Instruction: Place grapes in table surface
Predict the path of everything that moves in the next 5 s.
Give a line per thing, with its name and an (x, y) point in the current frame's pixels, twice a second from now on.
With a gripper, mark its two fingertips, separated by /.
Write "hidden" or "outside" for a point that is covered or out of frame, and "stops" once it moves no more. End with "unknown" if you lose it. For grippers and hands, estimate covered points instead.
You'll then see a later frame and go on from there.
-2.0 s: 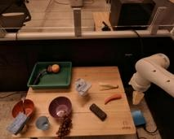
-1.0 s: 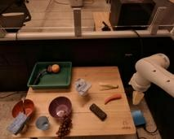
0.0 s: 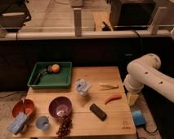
robot's right gripper: (129, 102)/(123, 82) (125, 104)/(118, 84) (121, 106)/(112, 86) (115, 108)/(105, 88) (106, 111)/(95, 91) (98, 112)/(85, 93) (90, 114)/(76, 96) (84, 115)/(70, 99) (79, 118)/(64, 102) (76, 122)/(61, 106) (75, 125)/(60, 109)

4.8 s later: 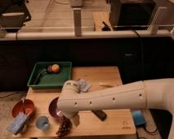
bunch of dark red grapes: (65, 126) (65, 126) (65, 126) (65, 126) (64, 126) (66, 126) (68, 126) (69, 126) (69, 127) stops
robot's right gripper: (75, 124)/(60, 108) (74, 127)/(59, 111) (73, 129)/(58, 114) (67, 128)/(48, 120) (71, 130)/(50, 125) (74, 127)/(59, 123) (69, 124)/(65, 123) (68, 124)/(67, 123) (74, 126)/(62, 122) (77, 128)/(60, 121) (78, 128)/(60, 120)

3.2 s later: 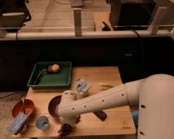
bunch of dark red grapes: (69, 126) (69, 126) (70, 127) (70, 127) (70, 128) (71, 128) (71, 128) (72, 129) (72, 129) stops
robot's right gripper: (68, 124)/(66, 124) (71, 124)/(66, 123) (76, 127)/(60, 121) (77, 127)/(61, 120) (79, 129)/(61, 120) (81, 130)/(62, 121) (80, 130)/(66, 123) (76, 128)/(72, 126) (76, 127)/(74, 127) (76, 127)/(75, 126) (78, 127)/(75, 126)

